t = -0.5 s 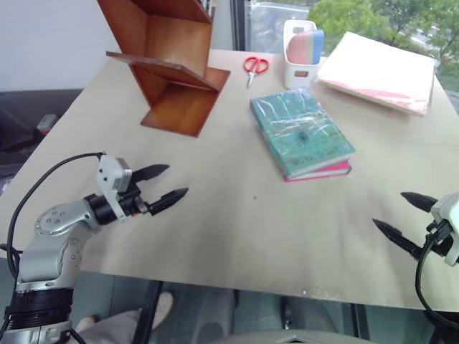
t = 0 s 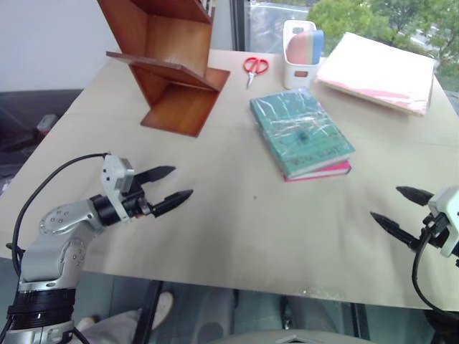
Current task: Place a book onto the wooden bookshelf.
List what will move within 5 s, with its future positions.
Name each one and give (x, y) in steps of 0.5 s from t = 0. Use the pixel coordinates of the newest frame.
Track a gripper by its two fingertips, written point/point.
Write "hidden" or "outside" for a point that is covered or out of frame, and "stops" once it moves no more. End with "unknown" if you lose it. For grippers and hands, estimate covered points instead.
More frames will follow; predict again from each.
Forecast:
teal book: (301, 133) (296, 134) (292, 134) (288, 135) (288, 135) (288, 136) (291, 136) (293, 136) (295, 137) (295, 135) (282, 95)
left gripper: (176, 168)/(193, 191) (186, 165)/(204, 188) (197, 162)/(216, 185) (206, 160)/(224, 184) (218, 160)/(231, 190) (228, 157)/(234, 185) (240, 148)/(236, 153) (253, 138)/(247, 153) (272, 131)/(263, 150) (272, 141)/(269, 147) (246, 103)/(244, 109)
right gripper: (370, 212)/(396, 188) (349, 182)/(369, 163) (327, 151)/(341, 138) (318, 135)/(331, 125) (345, 145)/(369, 128) (356, 154)/(383, 136) (331, 179)/(335, 173) (327, 185)/(331, 181) (326, 187)/(329, 183) (326, 186)/(329, 182) (318, 176)/(321, 172)

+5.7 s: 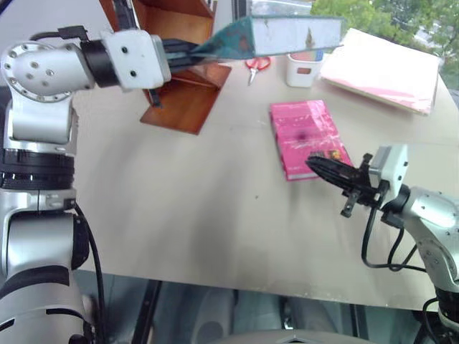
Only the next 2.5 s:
teal book: (264, 38) (213, 46) (167, 56) (159, 53) (153, 51) (153, 49)
left gripper: (210, 49)/(209, 56) (180, 44)/(177, 55) (153, 44)/(151, 57) (124, 26)/(134, 66) (145, 50)/(166, 96) (199, 154)/(223, 173)
right gripper: (306, 162)/(308, 157) (308, 132)/(311, 126) (313, 92)/(318, 87) (301, 89)/(306, 84) (301, 113)/(306, 106) (331, 195)/(341, 181)

